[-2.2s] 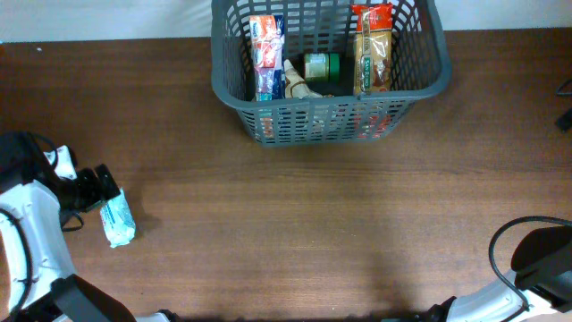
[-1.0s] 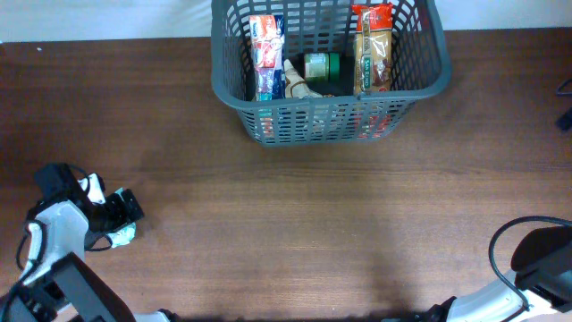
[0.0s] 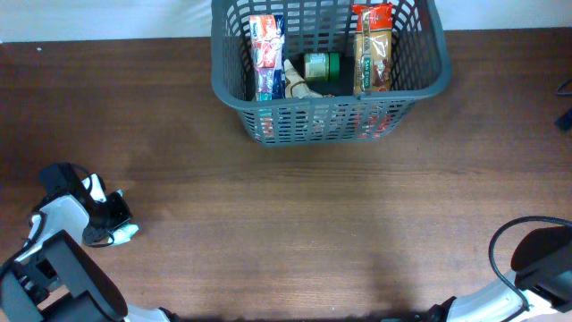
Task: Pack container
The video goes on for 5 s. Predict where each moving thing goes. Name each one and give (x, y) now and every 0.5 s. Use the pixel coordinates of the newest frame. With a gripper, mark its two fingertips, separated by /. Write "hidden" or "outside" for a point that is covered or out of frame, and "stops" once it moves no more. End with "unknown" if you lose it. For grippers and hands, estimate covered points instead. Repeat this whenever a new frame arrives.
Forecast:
small teal packet: (118, 218) (76, 156) (114, 78) (270, 39) (305, 43) (302, 80) (303, 89) (305, 89) stops
robot's left gripper: (122, 222)/(123, 221) (105, 201)/(107, 199) (103, 10)/(106, 9) outside (311, 39)/(313, 40) (290, 46)/(312, 49) (278, 26)/(317, 31) (132, 19)/(195, 13) (74, 104)/(144, 91) (45, 235)/(125, 221) (105, 280)/(161, 252)

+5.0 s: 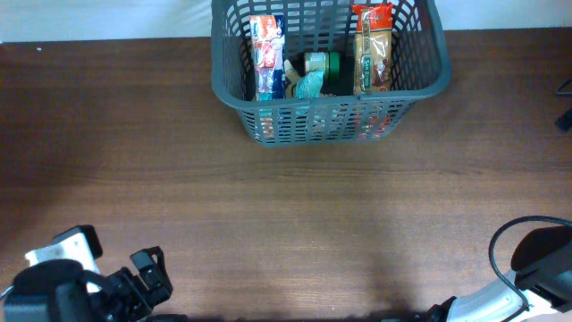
robot's left gripper: (105, 280)/(161, 252) (109, 282)/(163, 252) (125, 214)/(181, 206) (143, 220)/(196, 220) (152, 204)/(202, 206) (166, 206)/(213, 211) (165, 205)/(212, 211) (155, 206)/(203, 208) stops

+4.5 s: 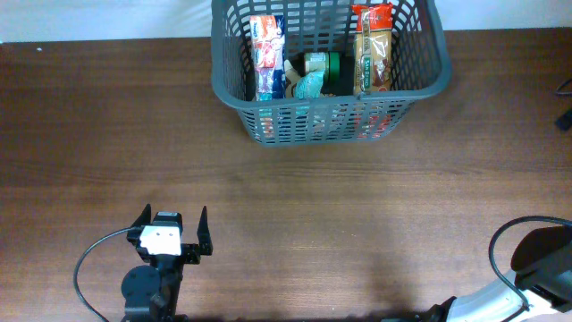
robot's right gripper: (569, 134)/outside (570, 132)/outside outside outside (562, 128)/outside (509, 153)/(565, 176) (472, 163)/(524, 180) (438, 182)/(486, 190) (424, 187)/(469, 193) (418, 189)/(462, 195) (418, 188)/(463, 193)

